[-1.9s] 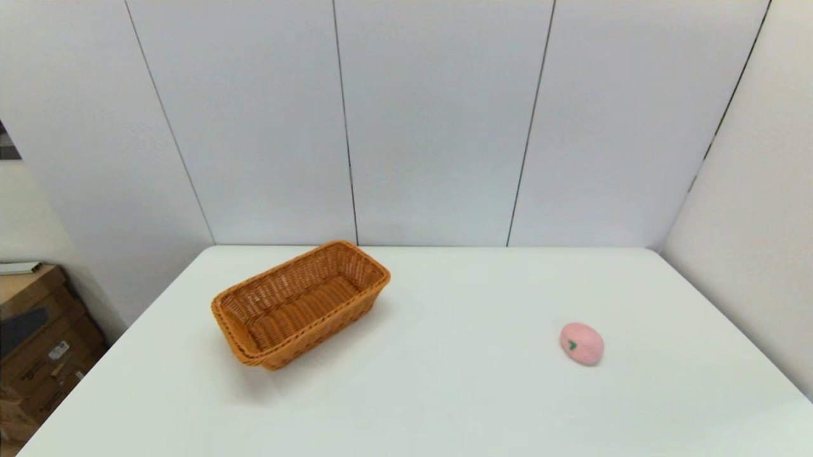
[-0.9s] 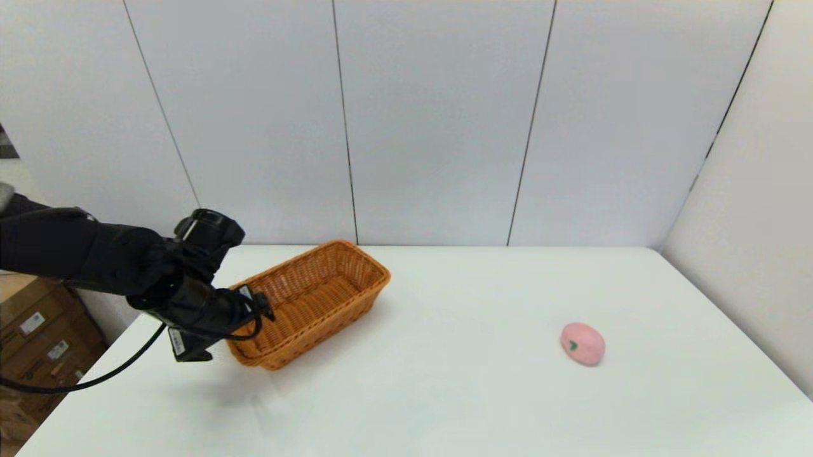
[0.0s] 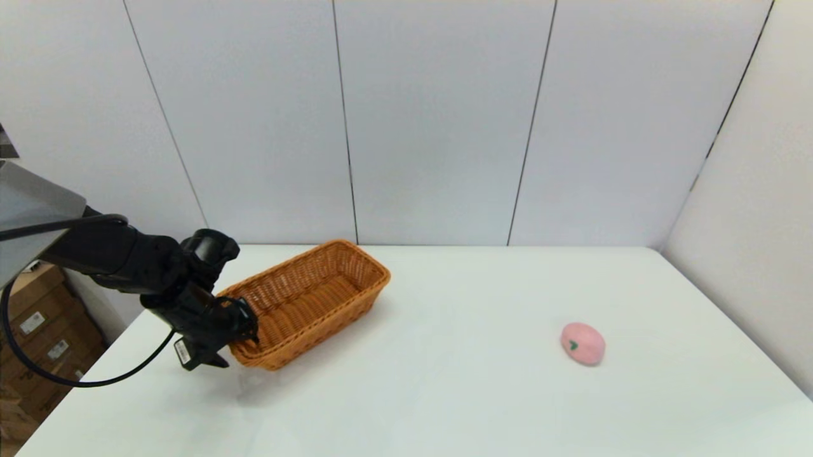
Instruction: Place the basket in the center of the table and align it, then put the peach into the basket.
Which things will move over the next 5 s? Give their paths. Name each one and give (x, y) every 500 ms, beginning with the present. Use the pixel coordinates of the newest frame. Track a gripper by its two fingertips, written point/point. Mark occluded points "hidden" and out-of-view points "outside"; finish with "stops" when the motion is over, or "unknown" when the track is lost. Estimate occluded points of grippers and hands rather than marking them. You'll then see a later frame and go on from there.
brown wicker basket: (301, 306) (310, 305) (334, 288) (402, 348) (437, 368) (426, 371) stops
robot's left gripper: (229, 364)/(256, 344) (255, 355)/(261, 349) (272, 344)/(278, 338) (312, 372)/(320, 369) (343, 386)/(351, 384) (331, 386)/(344, 383) (309, 376)/(350, 368) (236, 312)/(286, 297) (104, 322)/(172, 302) (10, 399)/(88, 390) outside

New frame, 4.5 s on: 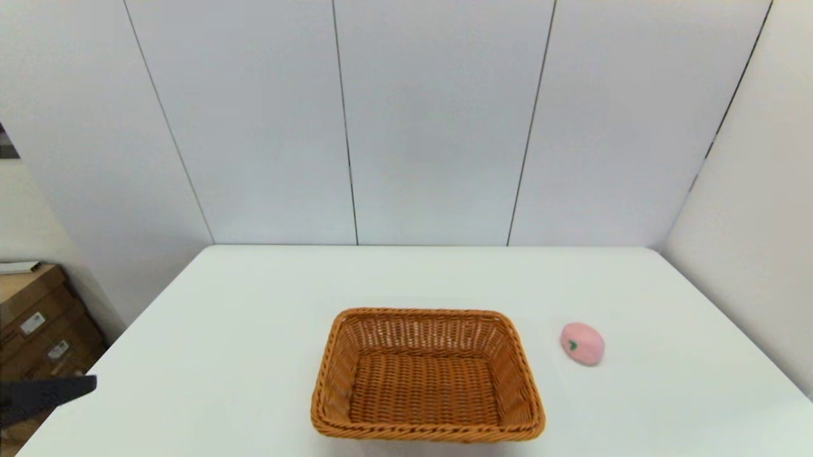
robot's left gripper: (17, 392)/(95, 381) outside outside outside outside stops
robot's right gripper: outside outside outside outside outside outside (686, 351)/(765, 354) (567, 317)/(627, 322) (551, 317)/(607, 322) (561, 329)/(615, 336) (583, 342)/(599, 344)

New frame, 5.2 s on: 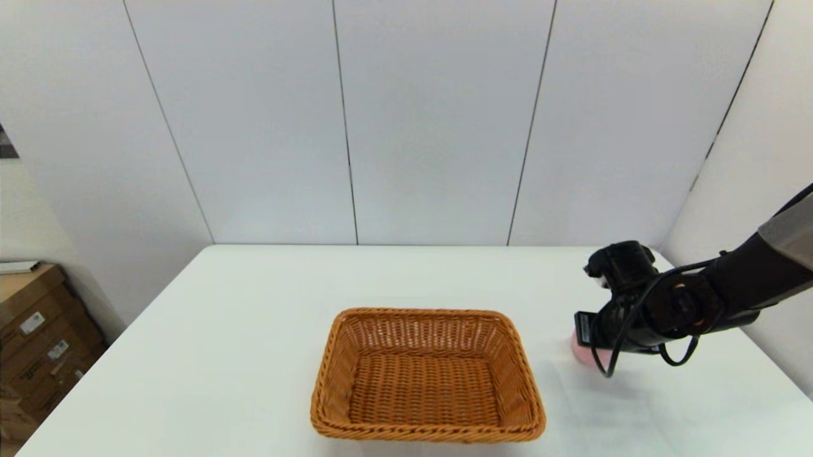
pink peach: (592, 347) (598, 325) (549, 305) (485, 328) (457, 386) (453, 376) stops
robot's right gripper: (593, 341)/(595, 341) (594, 321)/(597, 321) (545, 298)/(547, 298) (480, 318)/(483, 317) (446, 342)/(477, 336) (473, 303)/(519, 305) (605, 257)/(654, 279) (747, 288)/(791, 311) outside outside outside

